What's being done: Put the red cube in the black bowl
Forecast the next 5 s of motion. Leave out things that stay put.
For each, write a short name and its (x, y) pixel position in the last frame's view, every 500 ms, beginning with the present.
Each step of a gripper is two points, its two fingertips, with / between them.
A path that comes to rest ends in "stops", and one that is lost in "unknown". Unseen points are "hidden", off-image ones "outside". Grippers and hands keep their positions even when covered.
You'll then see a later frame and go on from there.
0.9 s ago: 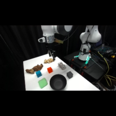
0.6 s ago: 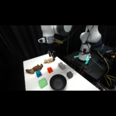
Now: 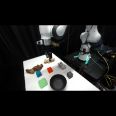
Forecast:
red cube: (50, 70) (50, 70) (50, 70) (50, 70) (50, 70) (50, 70) (50, 67) (51, 63) (55, 69) (57, 77) (56, 82)
gripper: (48, 58)/(51, 61) (49, 62)/(51, 65) (48, 64)/(51, 68) (49, 66)/(51, 70) (49, 68)/(51, 72) (49, 70)/(50, 72) (50, 67)/(51, 70) (50, 63)/(51, 65) (55, 68)/(57, 72) (56, 76)/(58, 80) (55, 78)/(58, 82)

